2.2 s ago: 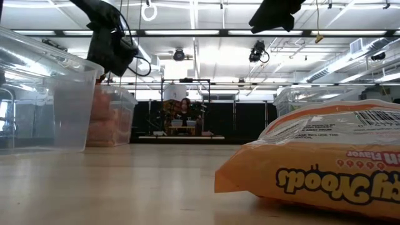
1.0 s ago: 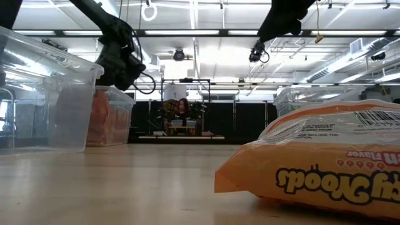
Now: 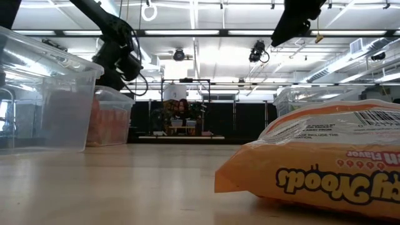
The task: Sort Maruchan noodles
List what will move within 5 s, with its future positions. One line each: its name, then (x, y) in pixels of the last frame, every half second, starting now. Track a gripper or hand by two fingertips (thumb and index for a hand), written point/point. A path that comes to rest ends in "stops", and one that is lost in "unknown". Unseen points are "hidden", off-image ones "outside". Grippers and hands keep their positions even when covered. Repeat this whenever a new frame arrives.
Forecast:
robot's left gripper: (77, 102)/(82, 102) (73, 87)/(79, 88) (57, 112)/(61, 112) (95, 85)/(101, 83) (82, 101)/(88, 101) (80, 119)/(80, 119) (89, 112)/(89, 112) (80, 119)/(80, 120) (83, 95)/(86, 96) (52, 111)/(58, 111) (76, 94)/(83, 92)
robot's right gripper: (272, 40)/(273, 46) (269, 42)/(270, 47) (267, 42)/(268, 47) (258, 20)/(259, 26) (244, 28)/(244, 36) (245, 24)/(246, 32) (243, 28)/(244, 35) (250, 29)/(251, 37) (251, 32)/(252, 39) (252, 31)/(253, 39) (245, 3)/(244, 14)

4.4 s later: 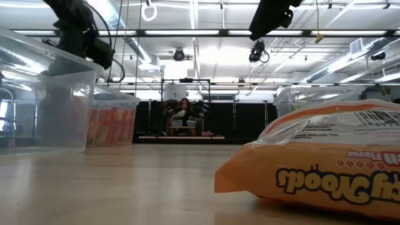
red-orange spicy noodle packet: (325, 159) (325, 159) (325, 159) (325, 159) (320, 161) (323, 130) (286, 135) (248, 153) (247, 154) (237, 126) (212, 54)
robot's left gripper: (55, 103)/(61, 102) (70, 102)/(76, 100) (103, 63)/(108, 57) (104, 21)/(105, 10) (99, 16)/(100, 3) (104, 15)/(105, 2) outside outside outside outside outside
robot's right gripper: (251, 32)/(252, 39) (248, 20)/(248, 29) outside/(300, 4) outside/(317, 34) outside/(350, 145) (370, 136)/(366, 135) (220, 12)/(220, 12) (216, 8)/(205, 15) (278, 100)/(214, 97) (260, 140)/(243, 137) (201, 20)/(201, 22)

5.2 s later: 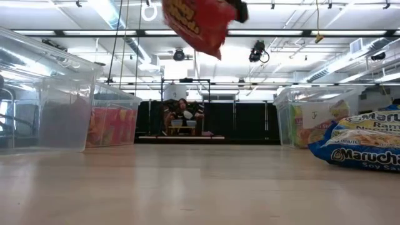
red-orange spicy noodle packet: (199, 20) (190, 17) (195, 31) (195, 37) (196, 36) (196, 35) (194, 31) (159, 39) (124, 46) (89, 53) (82, 60)
robot's left gripper: outside outside (143, 3)/outside (181, 38)/(192, 23) (190, 48)/(202, 35) (183, 44)/(197, 34) (194, 42)/(203, 32) (177, 33)/(182, 29) (111, 41)/(118, 37) (98, 60)/(106, 57) (97, 74)/(103, 74)
robot's right gripper: (195, 5)/(195, 7) (189, 5)/(190, 6) (196, 22)/(197, 23) (196, 31)/(196, 32) (194, 31)/(195, 31) (197, 26)/(198, 27) (194, 18)/(195, 19) (196, 5)/(202, 15) outside/(228, 7) outside/(235, 8) (239, 1)/(244, 13)

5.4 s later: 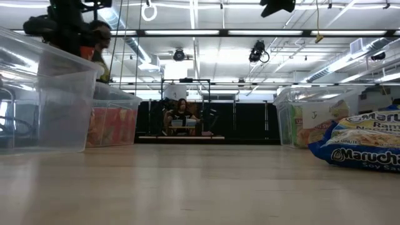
red-orange spicy noodle packet: (76, 66) (78, 66) (78, 86) (75, 98) (72, 97) stops
hand on the left: outside (161, 122)/(159, 129) (204, 120)/(202, 127) (261, 126)/(258, 132) outside (399, 105)/(396, 111) outside outside outside outside outside
robot's left gripper: (81, 69)/(88, 69) (88, 68)/(95, 68) (90, 82)/(98, 81) (91, 92)/(98, 91) (84, 83)/(98, 81) (70, 76)/(89, 77) (64, 74)/(79, 74) (58, 81)/(74, 81) (65, 73)/(85, 72) (76, 64)/(96, 56) (82, 43)/(98, 28)
robot's right gripper: (260, 5)/(262, 16) (274, 12)/(274, 25) (283, 20)/(283, 34) (285, 23)/(285, 36) (286, 25)/(285, 37) (286, 25)/(285, 37) (286, 25)/(285, 37) (299, 48)/(298, 59) (297, 36)/(293, 45) (295, 6)/(286, 21) outside/(317, 12)

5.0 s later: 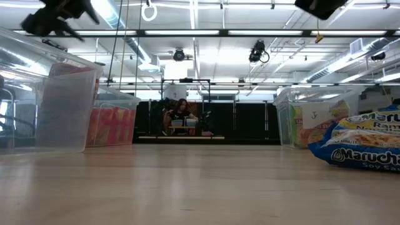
red-orange spicy noodle packet: hidden hidden hidden hidden hidden (369, 32) (317, 24) (286, 22) (261, 22) (236, 28) (192, 30)
blue Maruchan ramen packet: (366, 141) (366, 141) (366, 141) (366, 141) (356, 141) (351, 141) stops
hand on the left: outside outside outside outside (266, 86)/(264, 89) (236, 86)/(233, 89) (213, 83)/(210, 85) (183, 77)/(180, 79) (152, 71)/(149, 72) (123, 67)/(119, 68) (105, 76)/(101, 77)
hand on the right: outside outside outside outside outside outside (244, 130)/(247, 137) (221, 130)/(224, 136) (192, 130)/(195, 135) (161, 131)/(164, 136) (143, 131)/(145, 136)
robot's left gripper: (82, 43)/(98, 28) outside outside outside outside outside outside outside (252, 1)/outside (244, 20)/(243, 16) (209, 21)/(208, 19)
robot's right gripper: outside/(317, 12) outside outside outside outside outside outside (277, 5)/(277, 5) outside outside outside

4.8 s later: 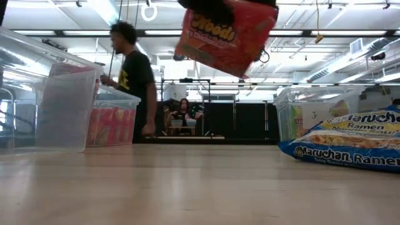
red-orange spicy noodle packet: (72, 100) (72, 100) (81, 100) (90, 100) (97, 100) (96, 99) (95, 98) (94, 98) stops
red-orange spicy noodle packet: (225, 35) (143, 22) (120, 48) (97, 73) (78, 93) (78, 91) (78, 90) stops
red-orange spicy noodle packet: (84, 126) (84, 126) (88, 125) (92, 125) (95, 125) stops
empty clear plastic bin: (42, 95) (42, 95) (40, 95) (37, 94) (35, 94) stops
robot's left gripper: (235, 24)/(235, 22) (154, 19)/(153, 18) (112, 35)/(110, 34) (99, 72)/(96, 71) (108, 82)/(106, 80) (112, 71)/(110, 68) (105, 68)/(103, 66) (100, 79)/(94, 76) (88, 73)/(81, 67) (78, 60)/(74, 53) (98, 20)/(101, 6)
robot's right gripper: outside/(239, 4) outside outside outside outside (229, 0)/(232, 7) outside/(231, 5) (228, 3)/(234, 12) (229, 5)/(235, 14) (251, 16)/(248, 22) (311, 61)/(288, 65)

